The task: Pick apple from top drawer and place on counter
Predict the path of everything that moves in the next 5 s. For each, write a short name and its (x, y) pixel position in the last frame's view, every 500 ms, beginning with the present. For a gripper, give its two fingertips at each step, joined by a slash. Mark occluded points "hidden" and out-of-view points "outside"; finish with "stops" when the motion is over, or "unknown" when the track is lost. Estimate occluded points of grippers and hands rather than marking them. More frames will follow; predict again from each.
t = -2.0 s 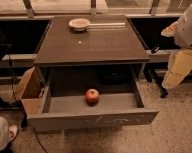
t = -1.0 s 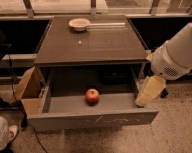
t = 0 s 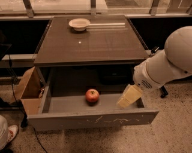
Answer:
red apple: (92, 96) (92, 96) (92, 96) (92, 96) (92, 96) (92, 96) (92, 96) (88, 97) (95, 93) (106, 86) (109, 77)
robot gripper: (119, 105)/(134, 69) (106, 105)/(122, 76) (95, 103)/(112, 81) (90, 103)/(108, 82) (87, 104)/(104, 85) (83, 105)/(100, 87) (79, 105)/(96, 87) (80, 103)/(92, 90) (88, 98)/(98, 86) (99, 92)/(110, 79) (102, 83)/(113, 70)

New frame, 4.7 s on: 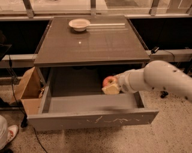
red apple: (110, 83) (109, 74) (108, 64) (104, 47) (104, 43) (100, 41) (95, 40) (92, 39) stops
robot gripper: (103, 90)/(113, 77) (102, 80)/(112, 67) (100, 70)/(111, 57) (96, 53)/(107, 39) (96, 49)/(108, 35) (92, 47)/(104, 34) (88, 45)/(99, 33) (86, 44)/(96, 34) (85, 44)/(95, 34) (84, 45)/(97, 33) (83, 46)/(98, 32)

